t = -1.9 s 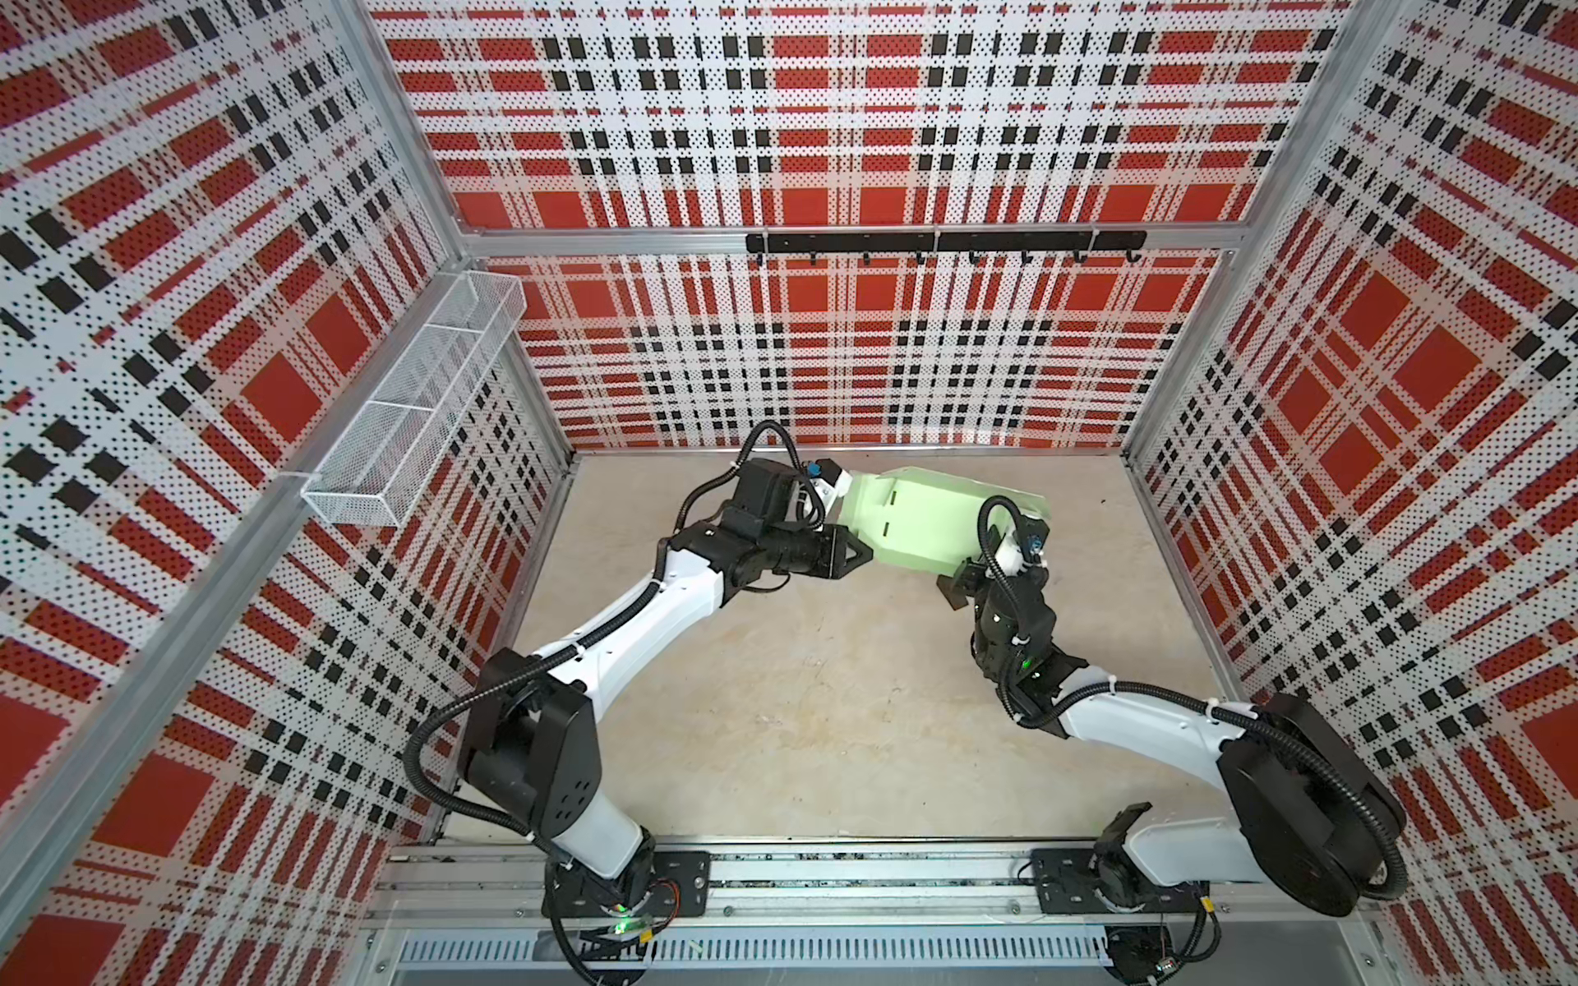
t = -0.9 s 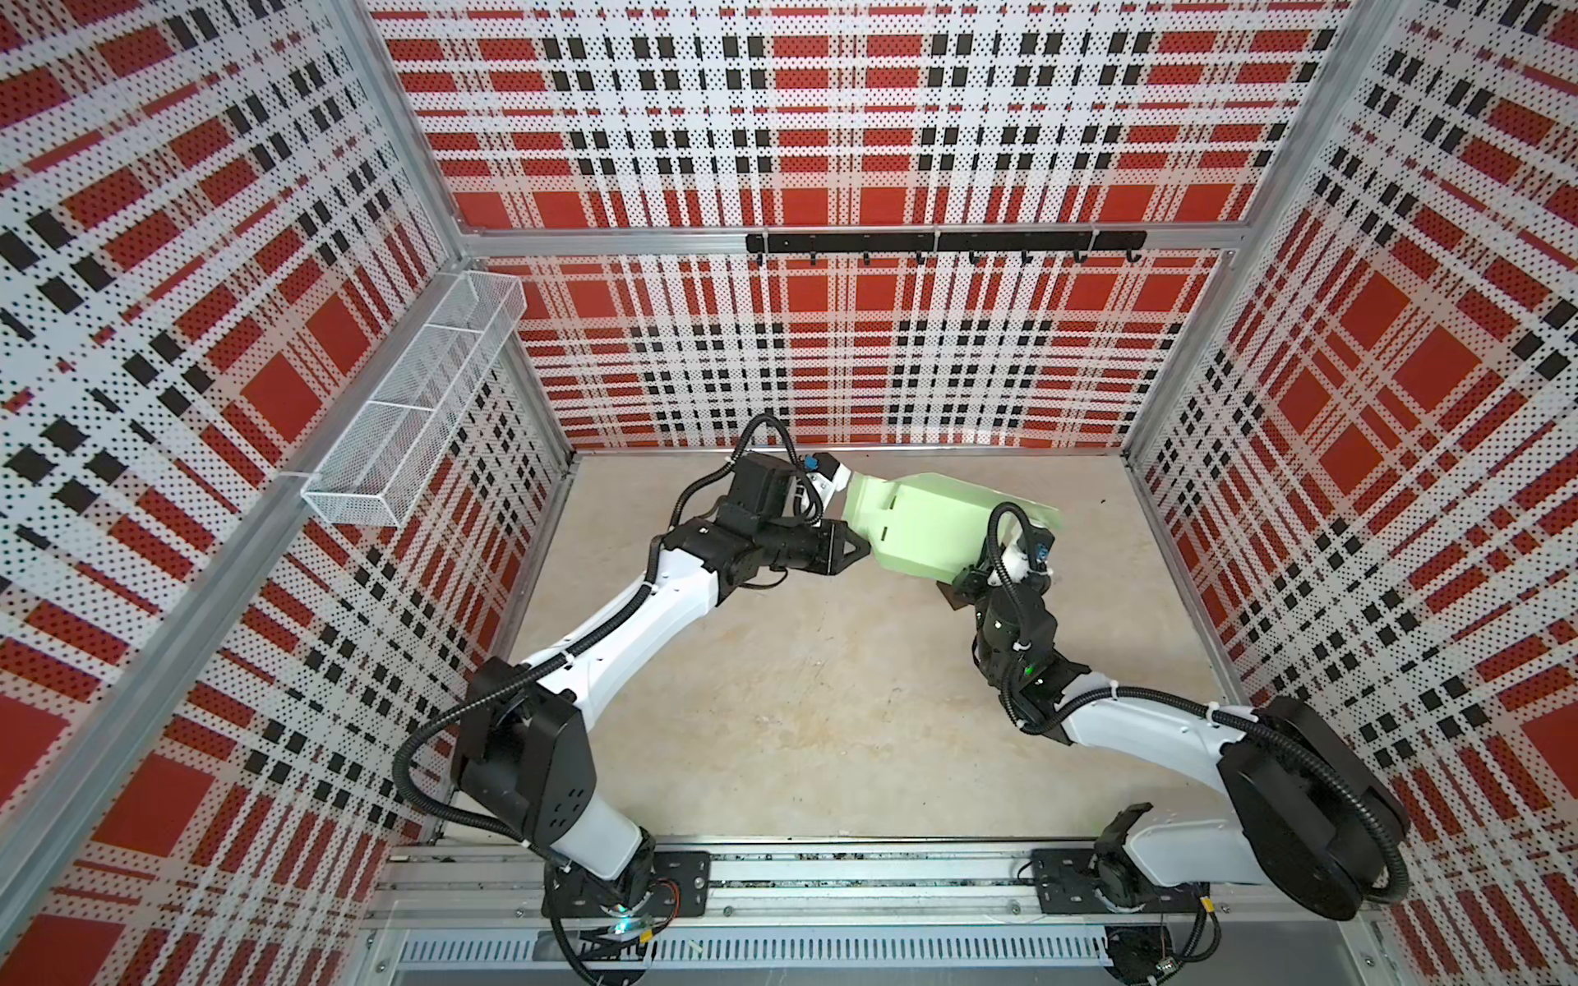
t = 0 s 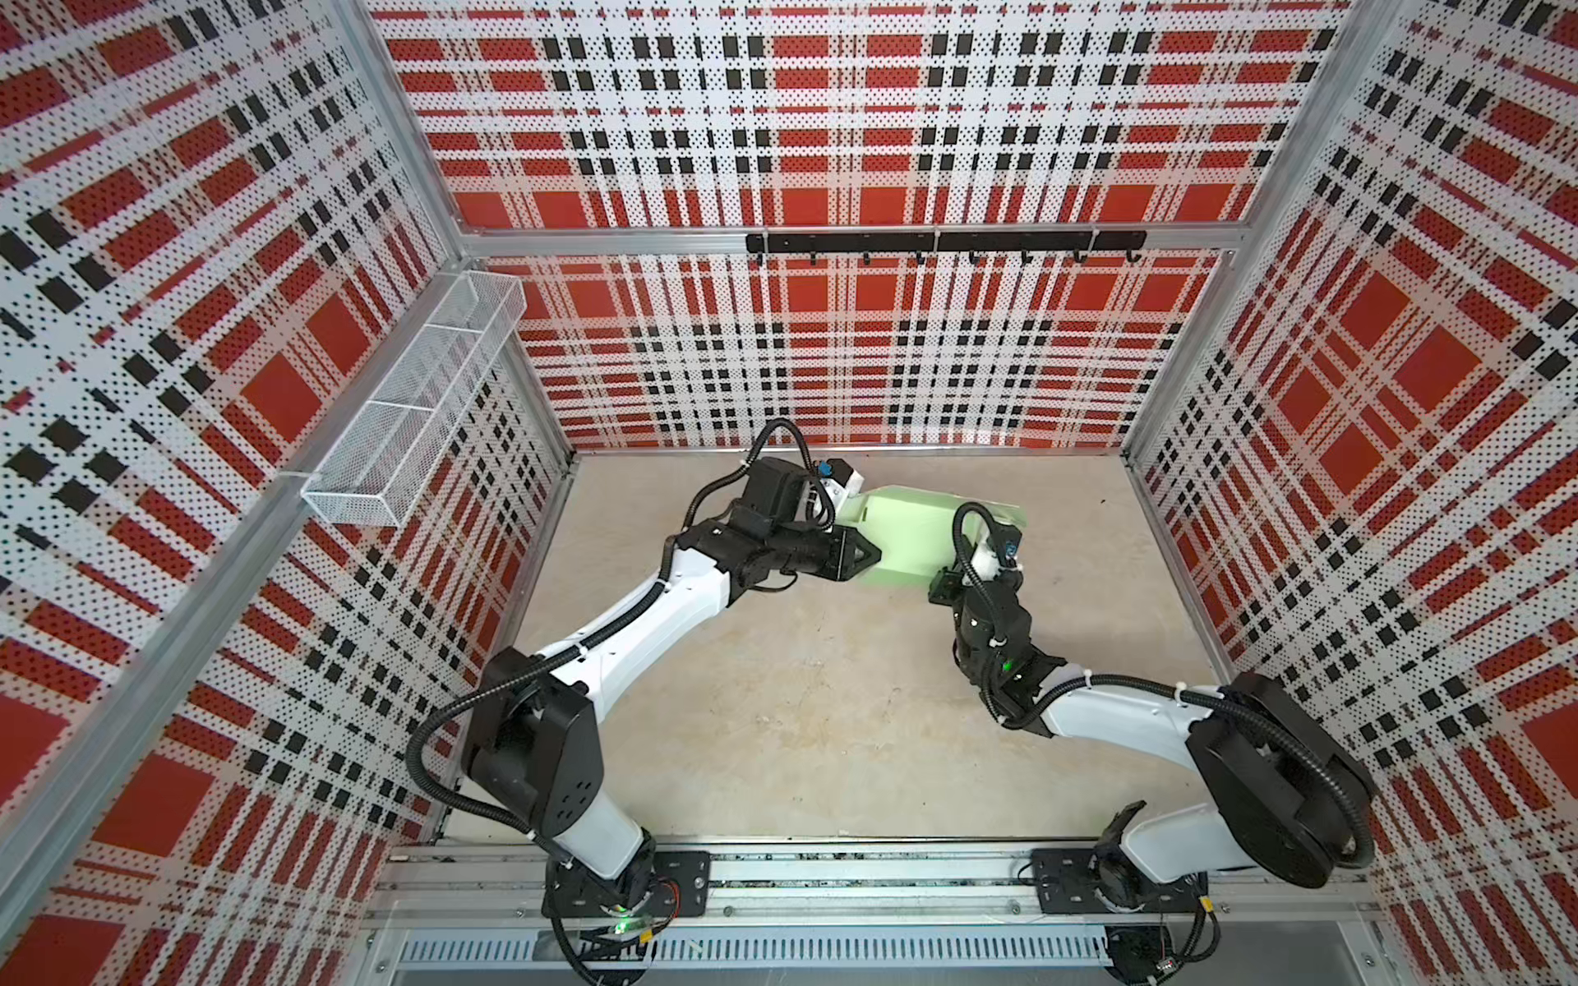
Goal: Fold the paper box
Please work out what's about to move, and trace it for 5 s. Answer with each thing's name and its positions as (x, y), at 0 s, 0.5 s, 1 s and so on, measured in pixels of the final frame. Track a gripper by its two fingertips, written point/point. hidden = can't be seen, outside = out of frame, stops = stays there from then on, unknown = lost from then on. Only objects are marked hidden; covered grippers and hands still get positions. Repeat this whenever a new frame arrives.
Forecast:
light green paper box: (927, 535) (953, 524) (957, 521) (945, 521) (936, 520) (926, 525) (909, 523) (900, 533) (899, 547) stops
robot's left gripper: (875, 555)/(880, 556) (826, 507)/(836, 509) (824, 526)/(837, 526) (862, 547)/(870, 549) (851, 551)/(859, 553) (847, 559)/(856, 561) (842, 556)/(854, 558) (841, 573)/(845, 574) (834, 583)/(841, 585) stops
robot's right gripper: (964, 538)/(965, 538) (1005, 528)/(1006, 528) (956, 538)/(957, 538) (951, 535)/(951, 535) (952, 539)/(953, 539) (949, 542)/(950, 542) (939, 541)/(940, 542) (936, 570)/(937, 570) (929, 584)/(930, 585) (924, 599)/(924, 600) (922, 601)/(923, 601)

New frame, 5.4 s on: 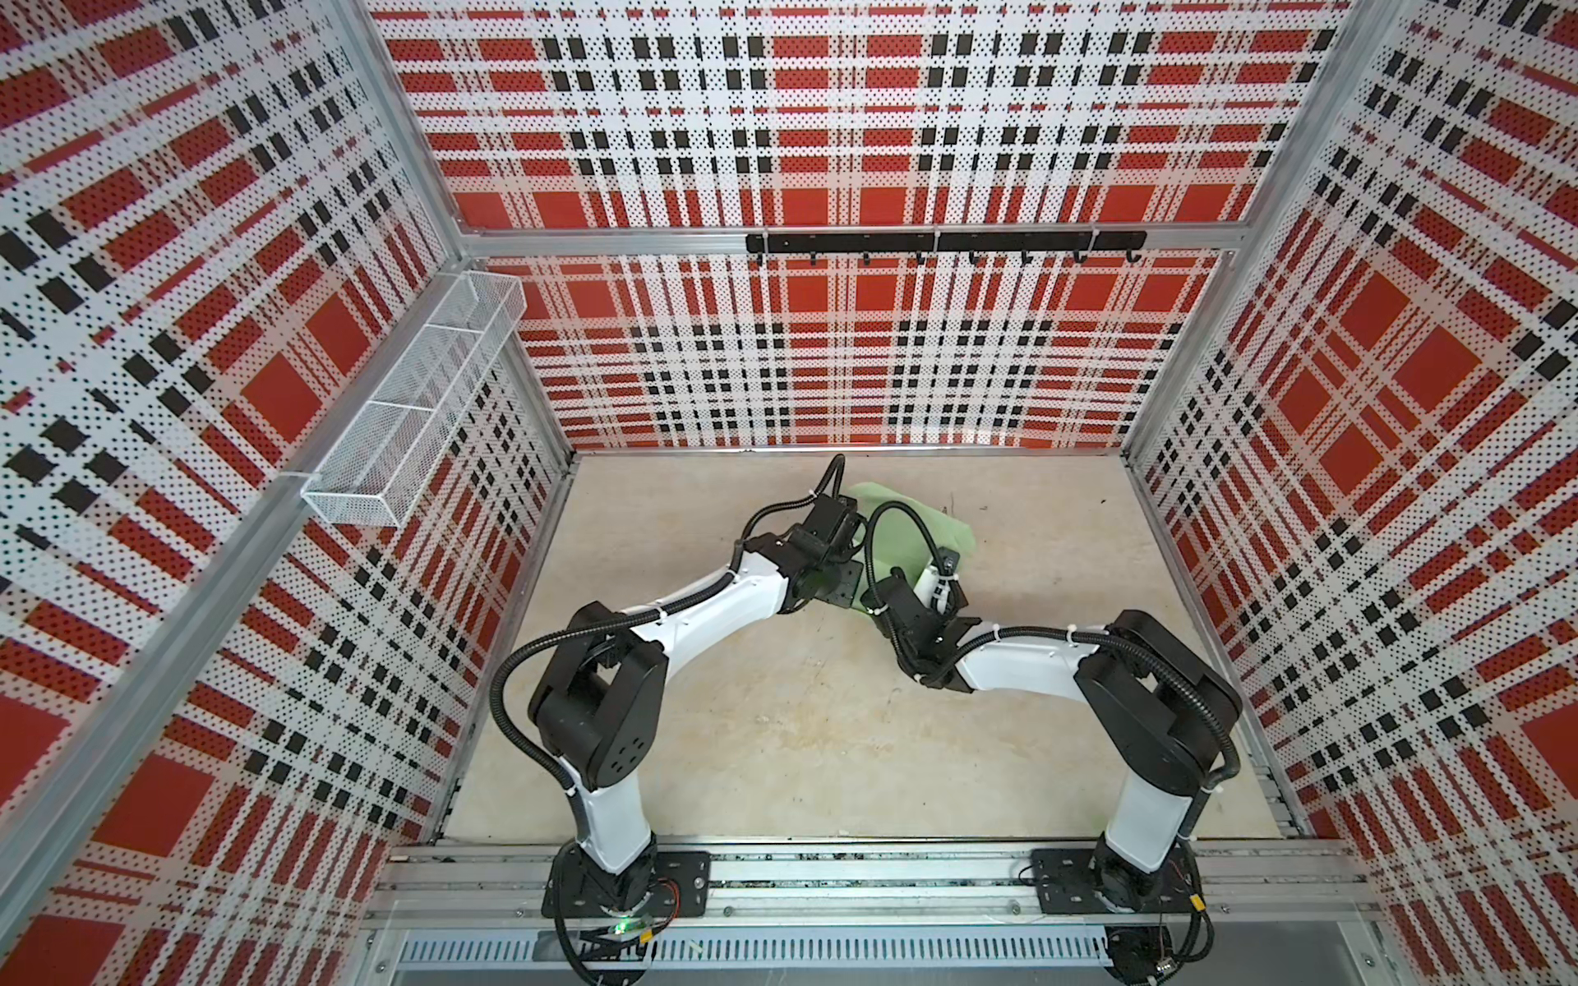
robot's left gripper: (823, 572)/(852, 582) (831, 572)/(864, 585) (813, 555)/(842, 564) (824, 569)/(841, 574) (830, 569)/(832, 570) (828, 583)/(834, 585) (824, 597)/(836, 600) (821, 584)/(850, 593) (806, 584)/(822, 586) (819, 599)/(825, 600) (815, 596)/(834, 599)

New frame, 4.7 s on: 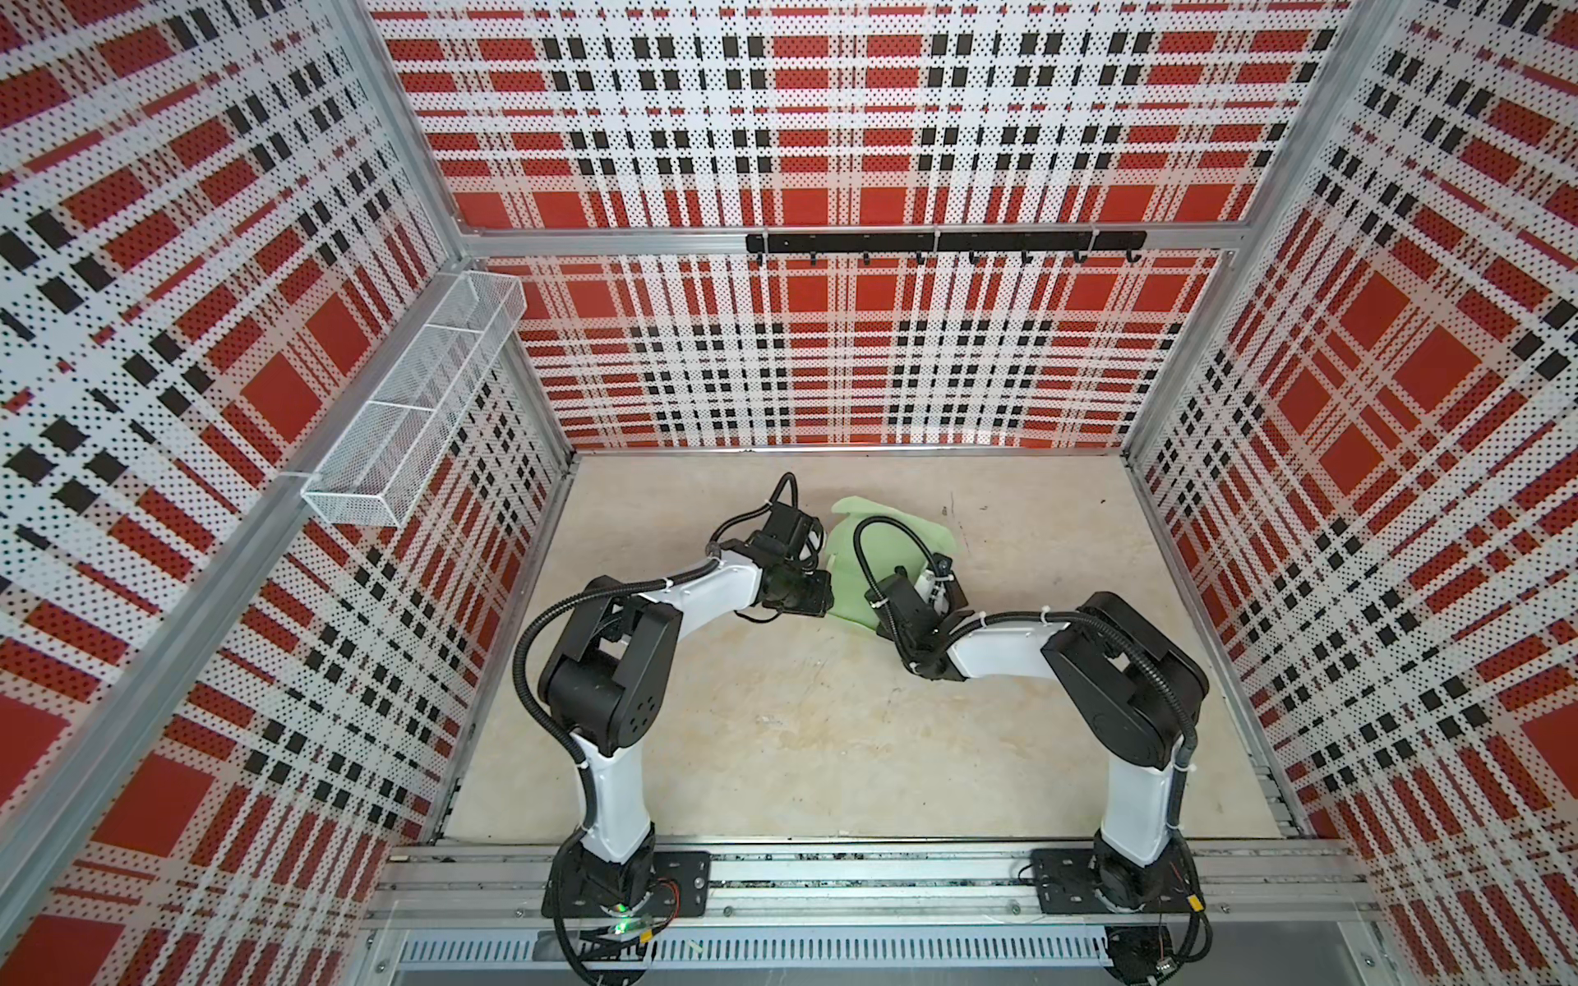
small dark brown block: (952, 592) (952, 592) hidden hidden (952, 592) (952, 590) (952, 588) (964, 599) (966, 616) (927, 623) (882, 612)
robot's left gripper: (815, 601)/(833, 603) (814, 596)/(834, 599) (809, 594)/(837, 599) (796, 582)/(827, 587) (767, 557)/(810, 567) (709, 543)/(760, 547) (679, 536)/(731, 535) stops
robot's right gripper: (908, 610)/(909, 611) (899, 604)/(917, 611) (911, 596)/(944, 610) (952, 586)/(987, 596) (953, 601)/(986, 604) (937, 583)/(968, 583) (938, 574)/(959, 575) (955, 582)/(971, 584) (959, 604)/(975, 605) (921, 611)/(938, 609) (860, 591)/(875, 584)

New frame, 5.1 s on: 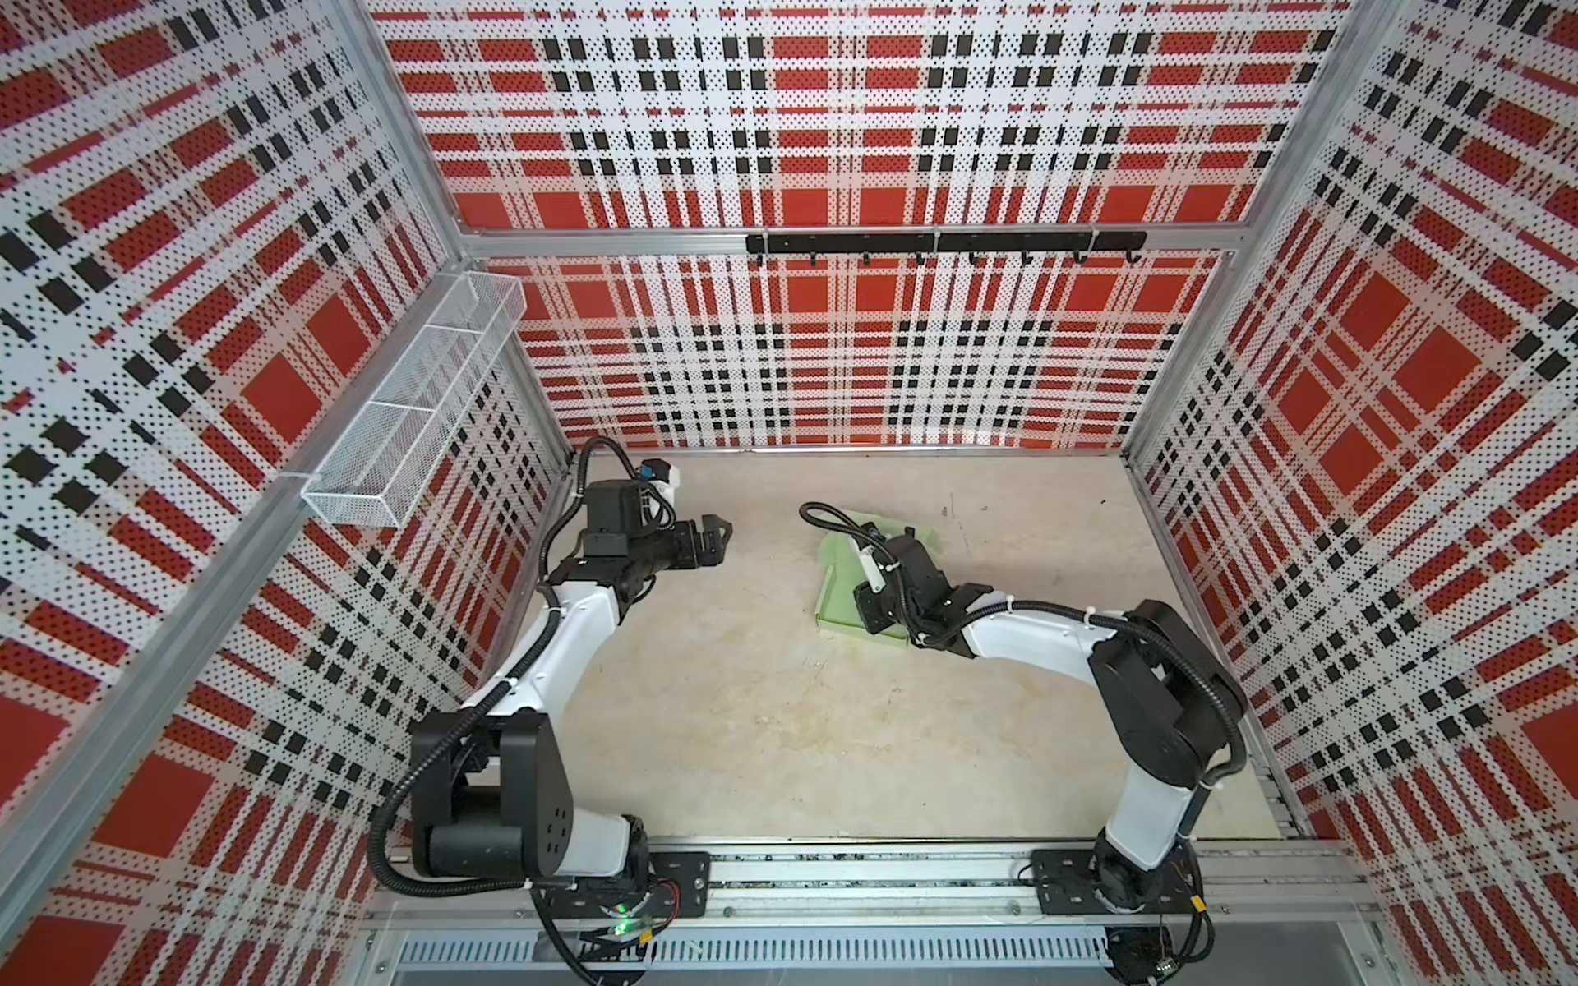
robot's left gripper: (676, 530)/(728, 528) (675, 534)/(726, 530) (704, 532)/(745, 534) (777, 527)/(809, 544) (811, 544)/(842, 560) (819, 541)/(847, 551) (831, 525)/(852, 535) (842, 532)/(852, 537) (855, 537)/(860, 540) stops
robot's right gripper: (859, 591)/(873, 584) (856, 587)/(879, 576) (867, 563)/(891, 553) (931, 537)/(955, 531) (959, 538)/(981, 538) (942, 558)/(958, 559) (940, 583)/(954, 584) (936, 589)/(949, 588) (924, 605)/(937, 603) (926, 624)/(940, 618) (908, 637)/(921, 626)

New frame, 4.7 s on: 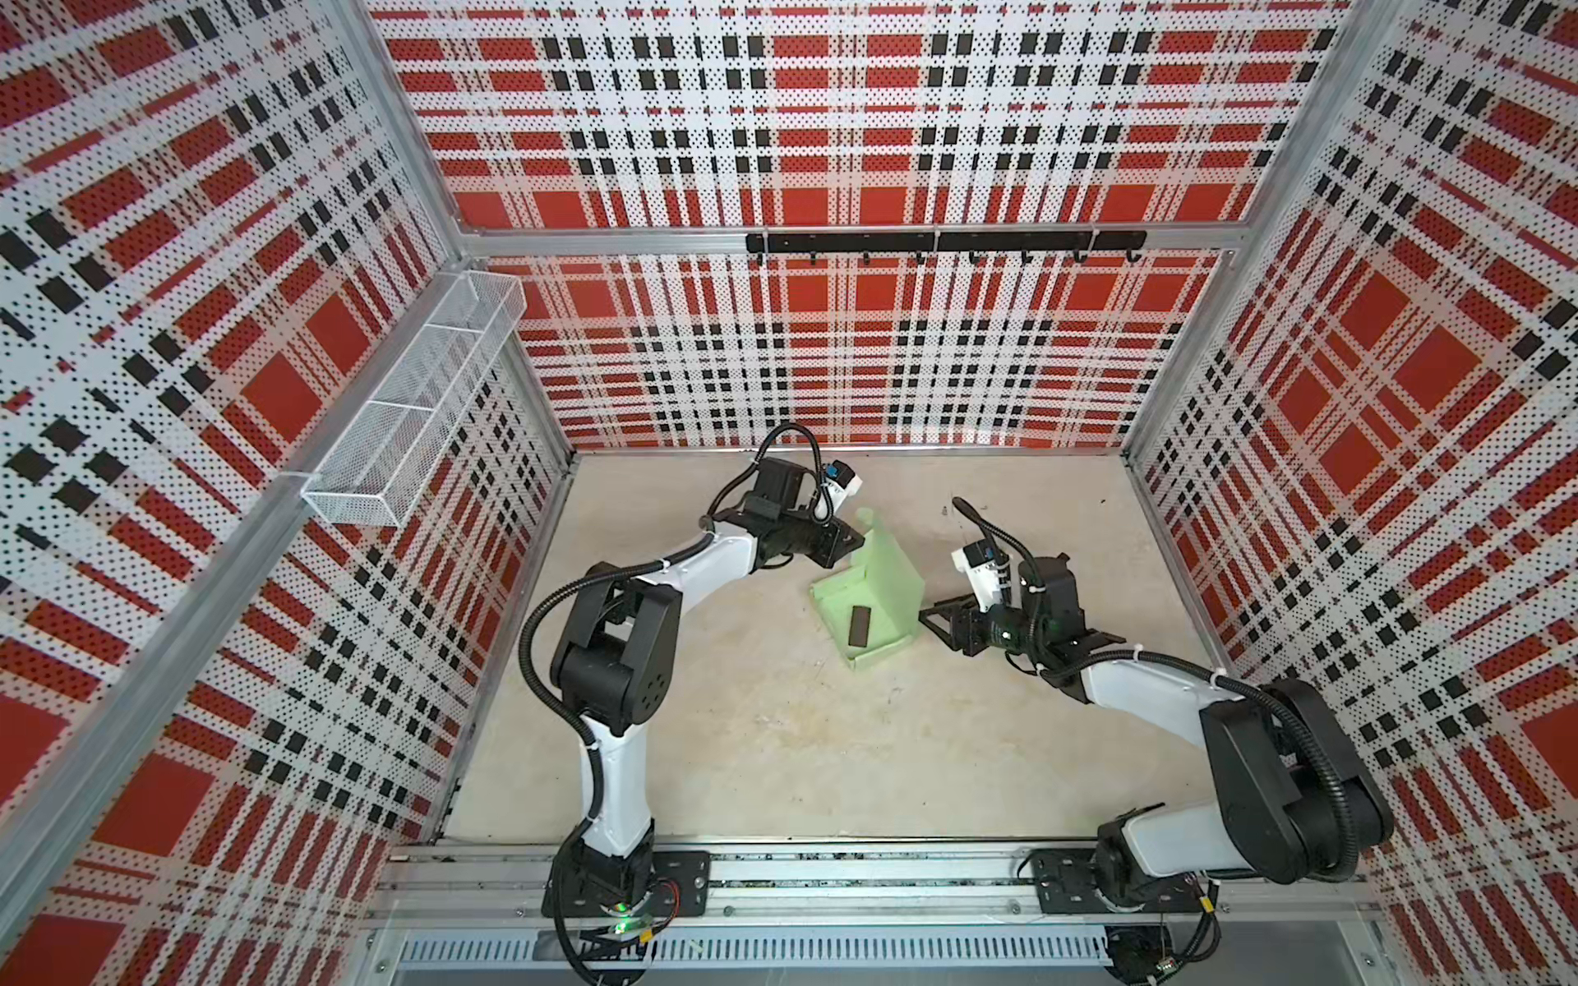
light green paper box: (868, 594) (873, 592) (883, 588) (901, 583) (911, 581) (898, 588) (876, 599) stops
small dark brown block: (858, 626) (868, 624) (880, 622) (899, 617) (911, 615) (898, 622) (876, 628) stops
robot's right gripper: (919, 618)/(933, 610) (905, 638)/(918, 625) (910, 631)/(926, 615) (953, 615)/(978, 604) (1000, 573)/(1025, 575) (955, 577)/(971, 574) (921, 621)/(935, 612) (904, 635)/(916, 622) stops

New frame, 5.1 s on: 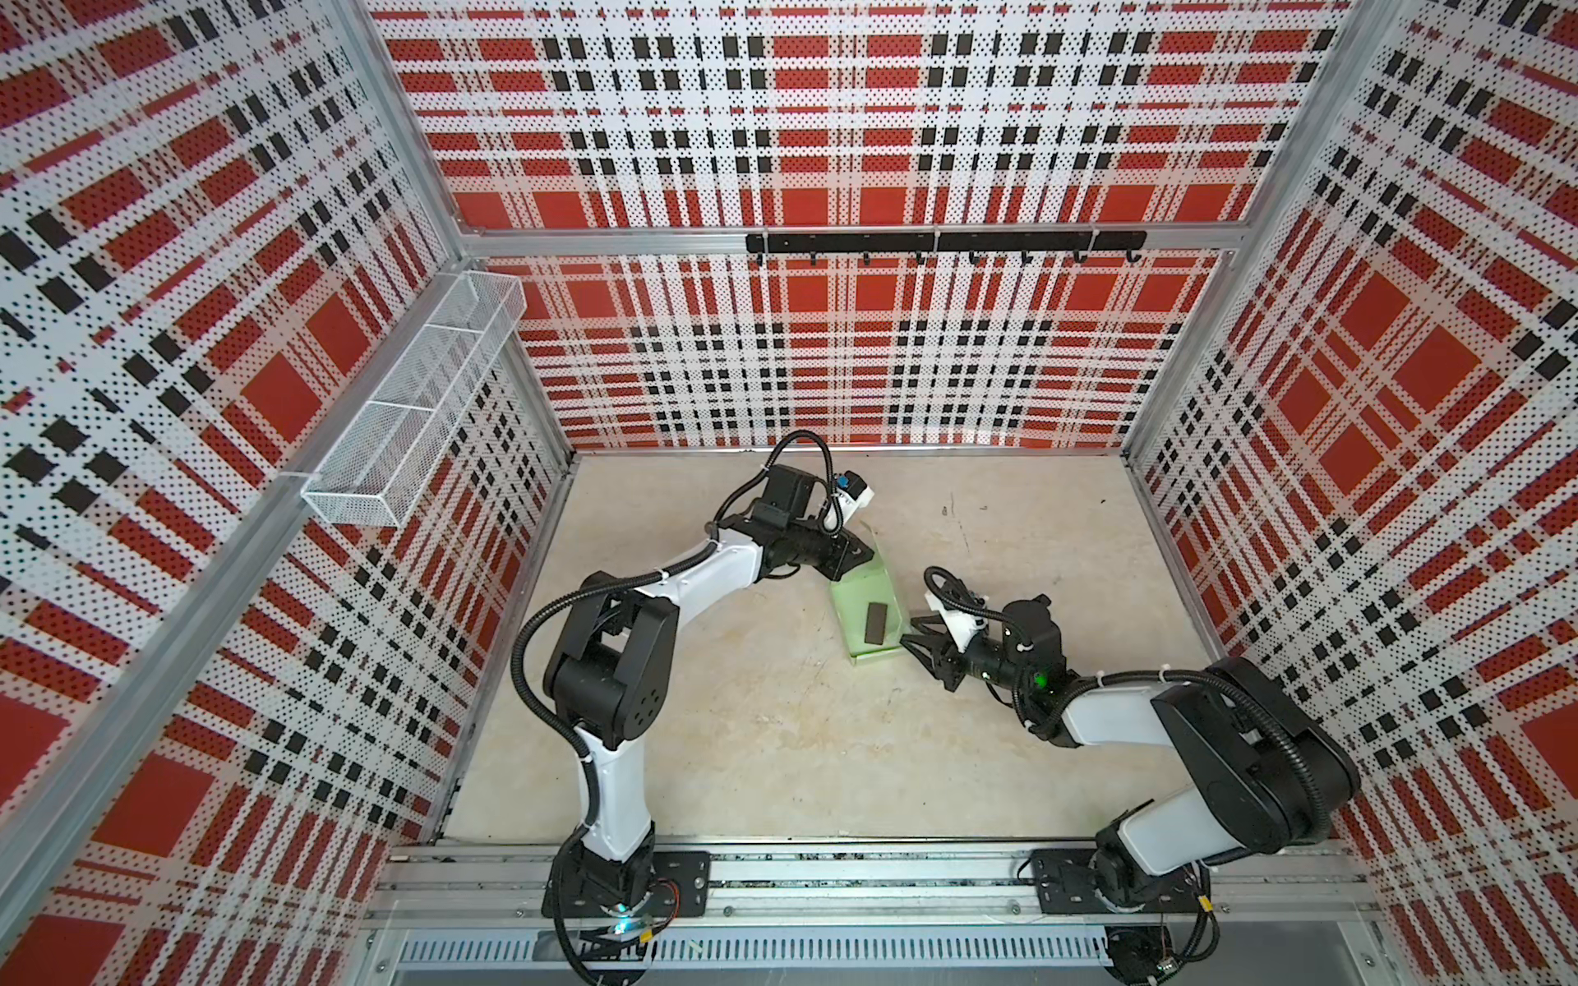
robot's left gripper: (872, 555)/(873, 556) (859, 571)/(861, 572) (851, 581)/(852, 581) (852, 582)/(853, 583) (859, 586)/(860, 587) (857, 586)/(860, 588) (841, 591)/(852, 598) (803, 561)/(823, 572) (862, 603)/(876, 619) (859, 621)/(867, 629) (863, 610)/(868, 615)
robot's right gripper: (901, 638)/(911, 624) (898, 644)/(908, 631) (894, 652)/(905, 637) (898, 655)/(910, 636) (909, 601)/(915, 594) (888, 612)/(893, 609) stops

